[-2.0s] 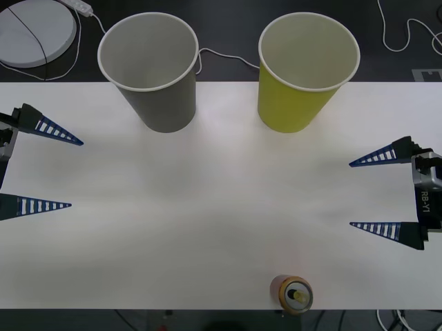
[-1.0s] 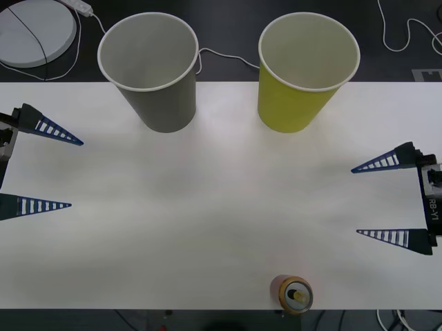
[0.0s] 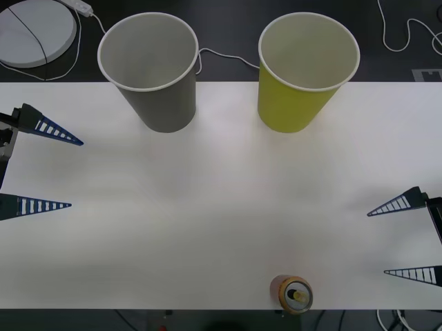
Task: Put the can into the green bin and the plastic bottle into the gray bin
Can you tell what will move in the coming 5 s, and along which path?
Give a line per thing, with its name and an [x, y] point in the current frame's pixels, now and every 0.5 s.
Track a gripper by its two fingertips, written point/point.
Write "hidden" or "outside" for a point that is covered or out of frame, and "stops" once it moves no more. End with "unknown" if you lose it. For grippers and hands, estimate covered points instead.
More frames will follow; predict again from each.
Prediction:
gold and red Coca-Cola can: [291, 294] [291, 294] [291, 294] [291, 294] [291, 294] [291, 294] [291, 294] [290, 291] [299, 276] [322, 245] [346, 217]
robot's right gripper: [386, 271]/[369, 218] [375, 303]/[357, 247] [356, 318]/[339, 260] [329, 317]/[317, 261] [303, 316]/[295, 262] [285, 321]/[278, 267] [282, 315]/[276, 275] [274, 302]/[272, 289] [283, 291]/[280, 278] [312, 263]/[308, 250] [330, 229]/[329, 216]

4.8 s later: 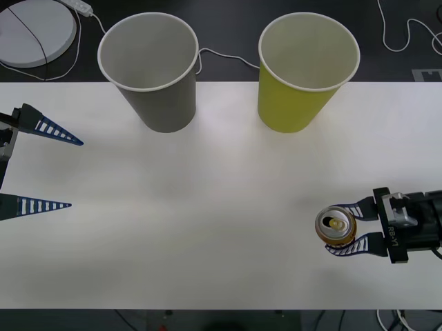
gold and red Coca-Cola can: [336, 226] [362, 203] [388, 179] [407, 142] [407, 96] [396, 50] [364, 29] [335, 19] [323, 14] [297, 68] hidden
robot's right gripper: [323, 241]/[320, 228] [345, 215]/[344, 202] [370, 190]/[371, 179] [386, 155]/[388, 145] [386, 108]/[390, 100] [375, 63]/[380, 56] [346, 43]/[353, 36] [318, 32]/[326, 25] [309, 26]/[319, 16] [310, 31]/outside [334, 36]/outside

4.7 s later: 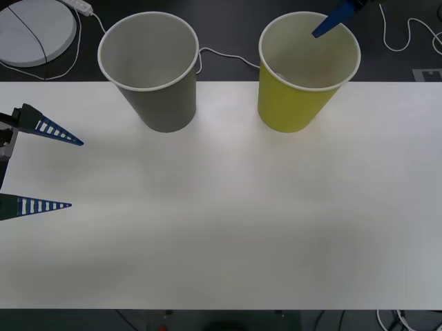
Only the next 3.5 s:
robot's right gripper: [316, 33]/[342, 1] [344, 47]/[354, 7] [363, 122]/[360, 68] [376, 169]/[365, 112] [385, 213]/[369, 156] [380, 229]/[368, 172] [371, 230]/[363, 175] [368, 228]/[362, 173]

